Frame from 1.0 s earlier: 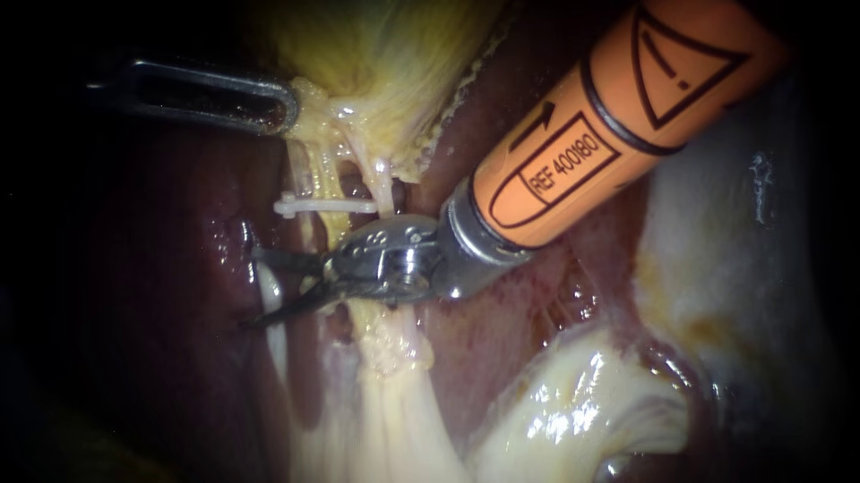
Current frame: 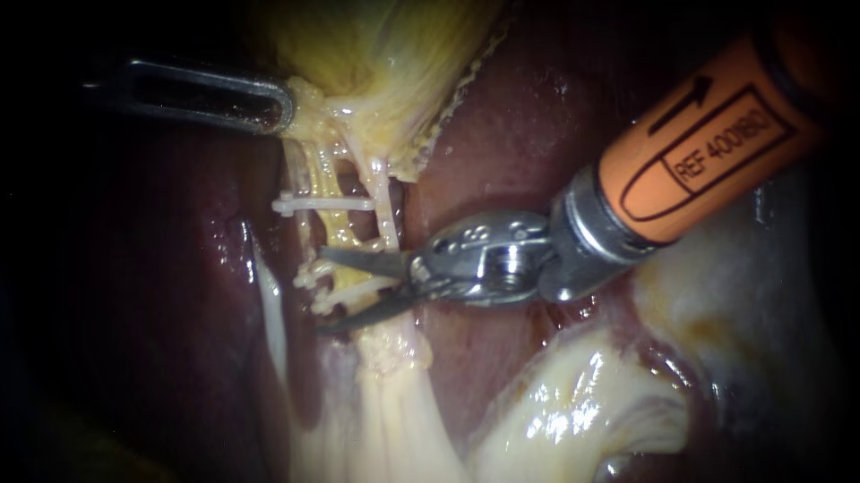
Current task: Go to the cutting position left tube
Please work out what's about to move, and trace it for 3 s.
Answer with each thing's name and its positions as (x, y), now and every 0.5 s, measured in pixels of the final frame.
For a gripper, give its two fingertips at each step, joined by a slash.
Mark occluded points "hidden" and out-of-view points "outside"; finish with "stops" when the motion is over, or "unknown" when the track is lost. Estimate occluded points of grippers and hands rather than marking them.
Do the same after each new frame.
yellowish tube with white clips: (337, 236) (337, 236) (337, 236) (337, 236) (333, 237) (322, 237) (312, 238)
right gripper: (320, 251)/(314, 333) (353, 244)/(348, 323) (370, 237)/(367, 315) (366, 228)/(363, 302) (342, 220)/(341, 287) (302, 225)/(303, 288) (261, 231)/(265, 289)

